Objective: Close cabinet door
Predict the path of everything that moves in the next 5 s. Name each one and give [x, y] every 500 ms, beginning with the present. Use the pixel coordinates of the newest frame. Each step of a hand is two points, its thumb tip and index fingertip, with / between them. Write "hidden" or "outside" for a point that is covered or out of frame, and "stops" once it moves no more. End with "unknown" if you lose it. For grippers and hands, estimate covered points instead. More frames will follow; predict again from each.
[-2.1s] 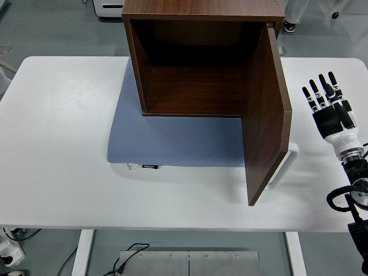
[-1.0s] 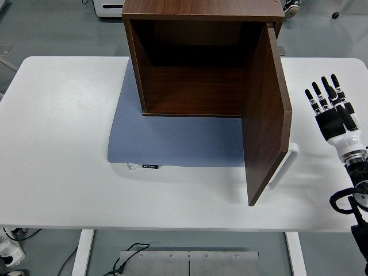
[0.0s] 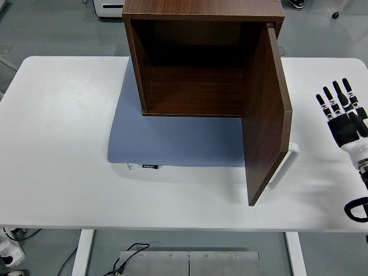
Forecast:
wooden cabinet door with white handle: [265, 113] [265, 113] [265, 113] [265, 113] [265, 113] [265, 113] [261, 112] [239, 110] [223, 102] [213, 94] [206, 85]
black and white robot hand: [340, 94]/[344, 79] [348, 107]/[351, 86] [353, 122]/[354, 96] [354, 133]/[354, 103] [337, 146]/[336, 110] [311, 157]/[308, 117] [289, 161]/[283, 115] [261, 161]/[252, 114] [241, 158]/[230, 110] [228, 147]/[216, 100] [217, 132]/[205, 87]

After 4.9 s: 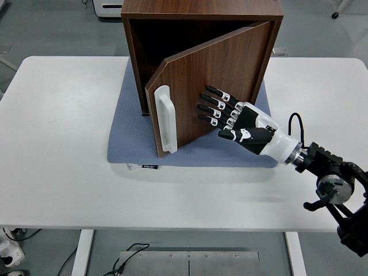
wooden cabinet door with white handle: [207, 86] [203, 79] [202, 73] [201, 68] stops
black and white robot hand: [219, 134]/[207, 88] [206, 125]/[194, 82] [196, 109]/[186, 72] [193, 97]/[186, 64] [199, 86]/[193, 60] [204, 86]/[198, 61] [226, 104]/[220, 68] [262, 115]/[257, 77] [312, 97]/[313, 64] [313, 93]/[316, 73] [314, 92]/[317, 77]

